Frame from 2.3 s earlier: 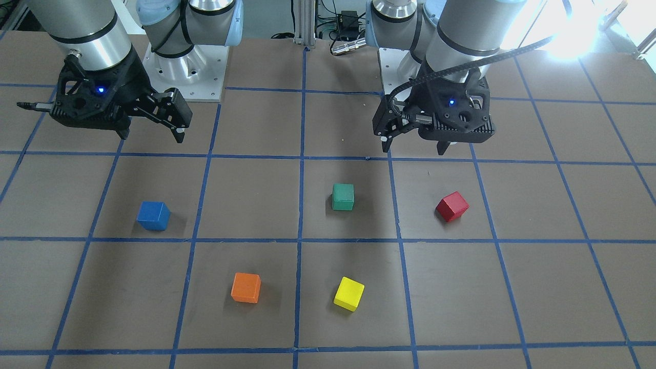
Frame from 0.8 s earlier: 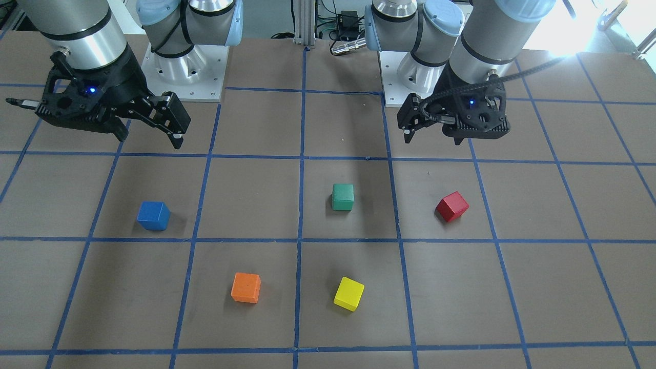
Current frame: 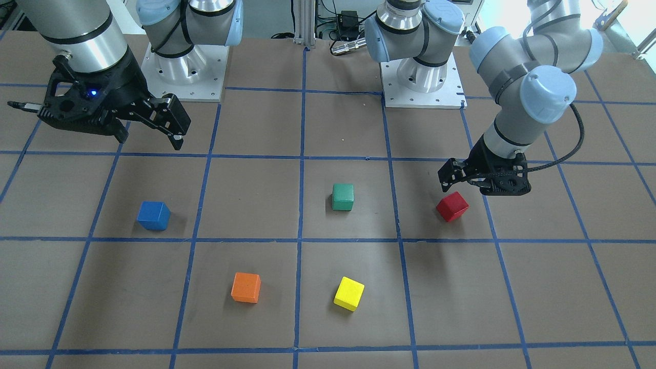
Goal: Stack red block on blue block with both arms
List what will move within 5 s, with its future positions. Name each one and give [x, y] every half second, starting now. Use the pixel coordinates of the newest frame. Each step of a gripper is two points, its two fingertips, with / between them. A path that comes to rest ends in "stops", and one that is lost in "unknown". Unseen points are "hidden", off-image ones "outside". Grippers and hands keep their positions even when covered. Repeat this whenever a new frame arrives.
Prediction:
red block: [452, 207] [458, 210] [464, 213] [469, 216] [410, 218] [351, 219] [295, 220] [283, 212] stops
robot's left gripper: [480, 188]/[445, 188] [468, 194]/[436, 195] [464, 202]/[439, 203] [479, 209]/[458, 211] [436, 211]/[412, 210] [350, 206]/[327, 202] [308, 213]/[287, 208] [295, 212]/[274, 207] [306, 210]/[271, 201] [399, 218]/[354, 215] [494, 189]/[443, 190]
robot's right gripper: [178, 146]/[128, 139] [178, 146]/[128, 139] [178, 146]/[128, 140] [178, 145]/[128, 139] [178, 145]/[127, 139] [178, 145]/[127, 138] [178, 144]/[127, 138] [177, 144]/[126, 137] [176, 144]/[125, 137] [203, 147]/[158, 137] [253, 170]/[216, 155]

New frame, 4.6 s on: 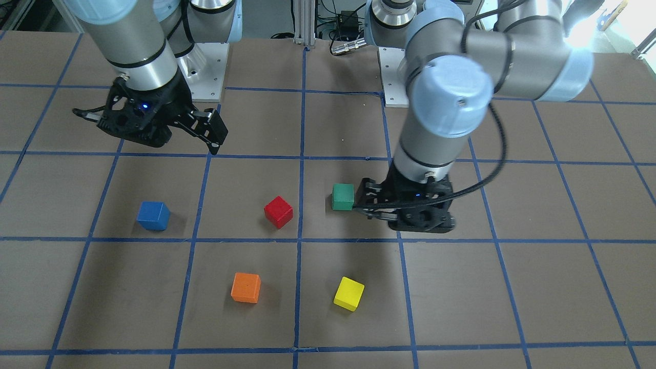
red block: [279, 212] [279, 212] [279, 212] [279, 212] [279, 212] [276, 212] [251, 208] [227, 205] [184, 203] [145, 202] [145, 202]
robot's left gripper: [418, 216]/[372, 214] [510, 183]/[458, 184] [488, 162]/[440, 163] [475, 154]/[428, 154] [472, 152]/[426, 152] stops
robot's right gripper: [214, 150]/[170, 139] [260, 176]/[225, 159] [293, 196]/[261, 179] [293, 201]/[262, 183] [294, 212]/[266, 193] [291, 218]/[265, 200] [281, 218]/[265, 206] [240, 209]/[220, 198] [178, 203]/[155, 196] [156, 203]/[133, 197] [154, 205]/[132, 199]

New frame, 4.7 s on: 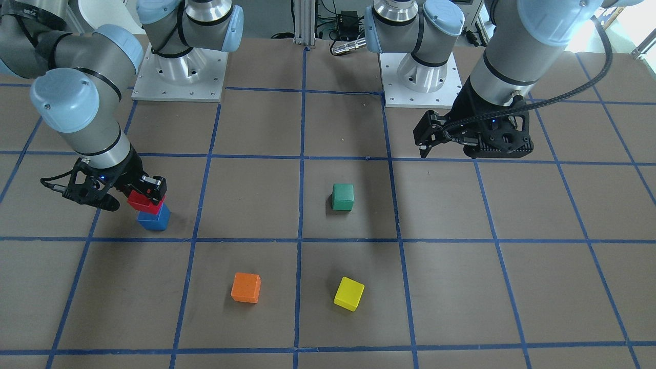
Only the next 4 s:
robot's right gripper: [156, 202]/[134, 196] [150, 207]/[127, 202] [151, 206]/[128, 202] [157, 205]/[134, 202] [156, 205]/[133, 202] [157, 205]/[134, 202] [157, 204]/[119, 201] [140, 197]/[94, 192] [173, 147]/[120, 142]

